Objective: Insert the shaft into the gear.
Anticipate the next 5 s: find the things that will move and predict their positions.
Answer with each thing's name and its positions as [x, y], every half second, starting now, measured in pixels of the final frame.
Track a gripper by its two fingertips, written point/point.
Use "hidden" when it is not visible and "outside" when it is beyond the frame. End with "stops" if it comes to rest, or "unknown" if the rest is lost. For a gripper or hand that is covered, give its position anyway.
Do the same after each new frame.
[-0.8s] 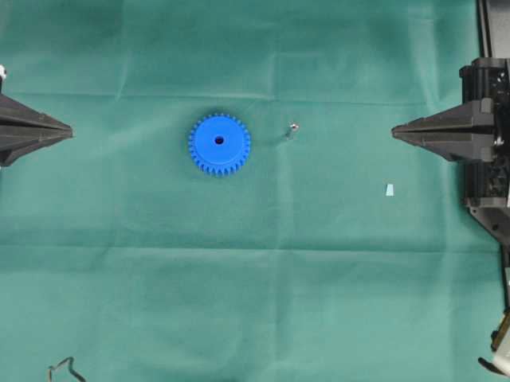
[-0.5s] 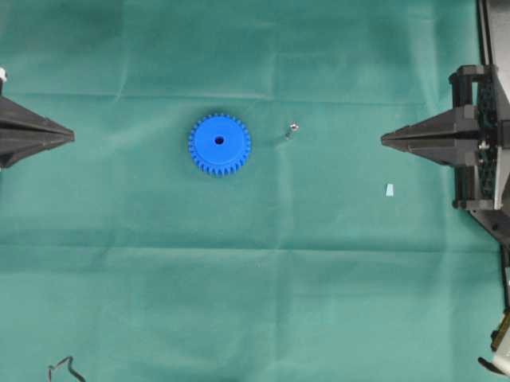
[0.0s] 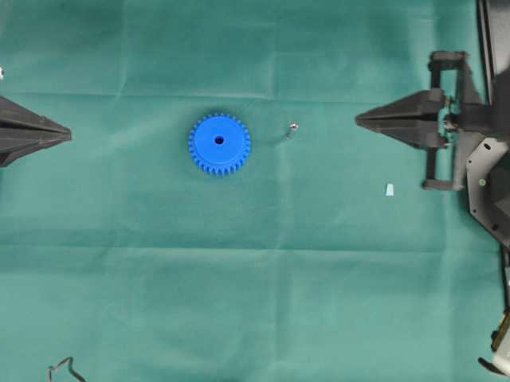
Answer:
small metal shaft: [292, 131] [292, 131] [292, 131] [293, 129] [295, 124] [298, 118] [298, 117] [286, 118] [221, 120] [214, 123] [216, 132]
robot's right gripper: [362, 128]/[362, 122] [303, 153]/[310, 106] [288, 149]/[297, 108] [290, 137]/[294, 120] [292, 134]/[294, 126] [298, 126]/[300, 118] [311, 123]/[313, 114] [283, 128]/[284, 119] [214, 127]/[215, 118] [210, 129]/[212, 120] [213, 144]/[214, 135]

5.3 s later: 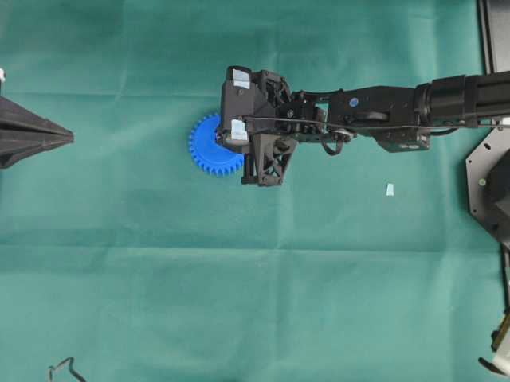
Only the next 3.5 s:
robot's right gripper: [216, 145]/[217, 137] [215, 148]/[217, 139] [215, 148]/[217, 139] [213, 161]/[219, 121] [211, 145]/[218, 101] [224, 142]/[230, 95] [286, 138]/[292, 89] [339, 136]/[344, 86]

